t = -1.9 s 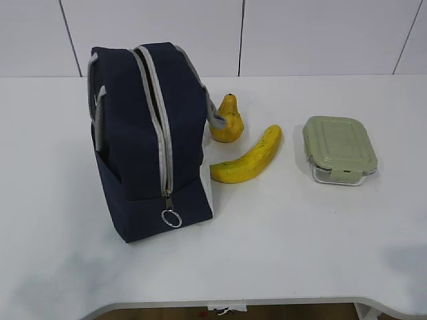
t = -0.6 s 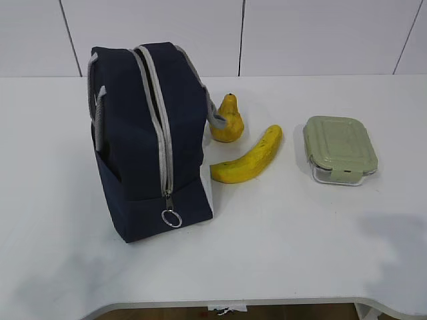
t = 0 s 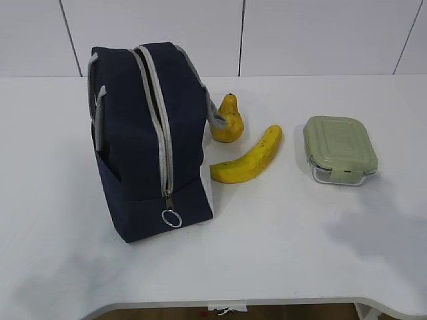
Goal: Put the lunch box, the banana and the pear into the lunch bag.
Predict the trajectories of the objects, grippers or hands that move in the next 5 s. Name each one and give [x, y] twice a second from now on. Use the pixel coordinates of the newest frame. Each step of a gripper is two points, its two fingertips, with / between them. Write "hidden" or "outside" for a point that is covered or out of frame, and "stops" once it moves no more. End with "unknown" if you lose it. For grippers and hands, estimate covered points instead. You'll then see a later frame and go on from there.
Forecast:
robot's right gripper: outside [425, 169]/outside [412, 125]/outside [406, 120]/[423, 136] [390, 115]/[403, 129] [392, 119]/[406, 134] [381, 133]/[399, 152] [363, 141]/[379, 159] [352, 138]/[366, 156] [350, 142]/[364, 159] [351, 142]/[361, 155]

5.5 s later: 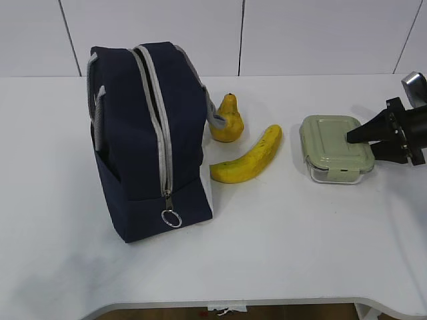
green-lidded lunch box: [337, 149] [345, 127] [354, 105] [336, 77] [286, 50] [221, 39] [195, 39] [193, 42] [189, 68] [184, 92] [177, 113]
navy zippered lunch bag: [151, 142] [151, 142] [151, 142] [151, 142] [151, 142] [151, 142] [151, 142] [153, 142] [156, 145] stops
robot's left gripper: outside outside outside outside outside/[5, 132] [50, 100]/[63, 81] [93, 80]/[105, 62] [120, 92]/[122, 89] [123, 96]/[124, 95] [115, 96]/[116, 96] [116, 95]/[116, 95]
robot's right gripper: [351, 142]/[360, 154] [352, 141]/[361, 154] [368, 108]/[379, 122] [371, 55]/[381, 71] [296, 38]/[305, 57] [237, 26]/[246, 48] [216, 24]/[225, 48] [215, 24]/[224, 48] [180, 38]/[193, 60] [213, 81]/[229, 89] [184, 102]/[201, 109]

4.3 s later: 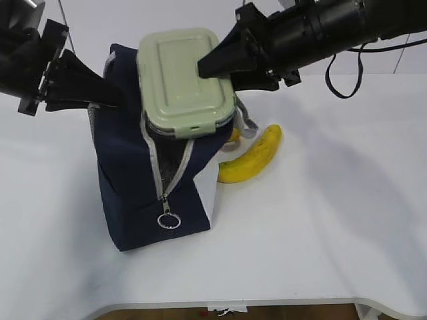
green-lidded lunch box: [187, 85] [179, 106] [170, 122] [160, 133] [154, 149] [152, 156] [149, 162] [148, 163] stops
navy zippered lunch bag: [158, 147] [159, 146] [155, 148] [148, 154] [145, 157] [145, 157] [144, 158] [142, 157] stops
robot's left gripper: [119, 100]/[119, 100] [116, 96]/[116, 95] [113, 98]/[114, 98] [110, 114]/[111, 113] [107, 119]/[107, 119] [107, 120]/[107, 119] [102, 126]/[103, 126] [98, 131]/[98, 131] [96, 133]/[96, 133] [95, 134]/[96, 134] [92, 137]/[93, 137]
robot's right gripper: [203, 75]/[219, 85] [198, 87]/[215, 94] [169, 117]/[186, 125] [148, 127]/[165, 136] [154, 148]/[170, 156] [144, 139]/[171, 151] [166, 94]/[196, 100] [200, 58]/[234, 62] [247, 80]/[284, 84] [250, 112]/[282, 116] [248, 141]/[278, 144]

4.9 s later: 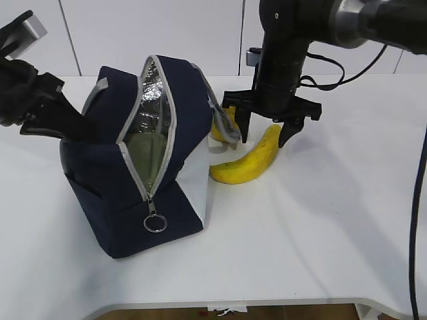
green-lidded lunch box: [145, 163] [144, 163] [143, 163] [142, 163] [141, 163] [141, 163] [146, 163] [154, 163] [159, 164] [158, 166] [152, 170]
yellow banana: [251, 159] [249, 159] [247, 159] [250, 143] [273, 95] [306, 40] [281, 30] [199, 46] [162, 73] [167, 105] [170, 124]
navy zippered lunch bag: [139, 156] [138, 156] [138, 156] [137, 156] [137, 156] [138, 156] [143, 154] [150, 152] [151, 150] [150, 148] [146, 147]
robot's left gripper: [93, 137]/[93, 137] [92, 138]/[92, 138] [91, 138]/[92, 138] [91, 138]/[92, 138] [91, 138]/[92, 138] [92, 142]/[92, 142] [105, 129]/[105, 129] [117, 110]/[117, 109] [119, 105]/[120, 105] [105, 86]/[105, 86] [103, 82]/[103, 82]
robot's right gripper: [248, 137]/[279, 141] [248, 152]/[278, 154] [252, 159]/[270, 160] [252, 136]/[268, 137] [275, 73]/[293, 72] [320, 7]/[340, 1] [272, 5]/[292, 4] [182, 39]/[198, 44] [153, 74]/[167, 79] [167, 111]/[181, 113] [163, 116]/[188, 121]

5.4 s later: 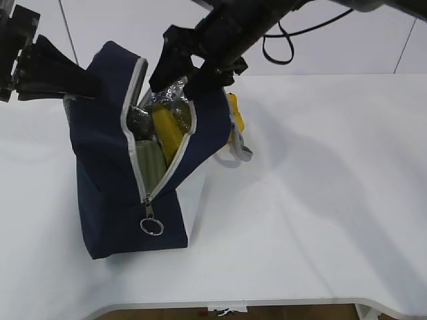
green-lidded lunch box: [148, 170] [129, 175] stops
yellow banana: [169, 133] [155, 130] stops
yellow pear: [227, 121] [227, 121] [227, 121] [227, 121] [227, 121] [227, 121] [227, 121] [227, 121] [235, 109] [216, 86] [192, 61]
navy zippered lunch bag: [141, 150] [127, 165] stops
robot's left gripper: [98, 91]/[98, 91] [81, 117]/[81, 116] stops
robot's right gripper: [158, 88]/[186, 94] [207, 70]/[238, 69] [220, 70]/[249, 68] [218, 98]/[245, 97] [215, 95]/[241, 95] [216, 98]/[241, 98] [217, 100]/[241, 99] [221, 104]/[239, 104] [230, 95]/[244, 94] [244, 30]/[259, 28] outside

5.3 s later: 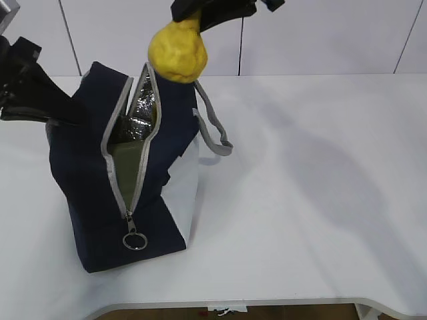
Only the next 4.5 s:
green-lidded lunch box: [126, 175] [129, 177] [132, 180] [135, 181] [135, 181] hidden hidden hidden hidden hidden
yellow banana: [154, 130] [157, 130] [161, 129] [163, 129] [163, 129] [172, 125] [181, 121] [219, 122] hidden [228, 131]
yellow pear: [178, 47] [164, 86] [151, 126] [139, 158] [139, 159] [157, 155] [175, 152] hidden hidden hidden
navy zippered lunch bag: [125, 165] [128, 163] [131, 161] [133, 159] [133, 159] [152, 150] [170, 141] [199, 143] [210, 147] [208, 149]
robot's left gripper: [80, 119]/[81, 119] [86, 107]/[87, 106] [90, 103]/[91, 102] [90, 103]/[91, 103] [90, 103]/[91, 103] [90, 103]/[91, 103] [129, 88]/[129, 88] [203, 95]/[204, 95] [202, 96]/[206, 92] [167, 98]/[178, 89]
robot's right gripper: [178, 16]/[195, 24] [148, 72]/[164, 79] [136, 94]/[163, 105] [174, 64]/[205, 68] [188, 99]/[218, 100] [196, 112]/[204, 113] [228, 89]/[229, 89] [257, 94]/[257, 94] [243, 95]/[258, 92] [242, 77]/[266, 73]

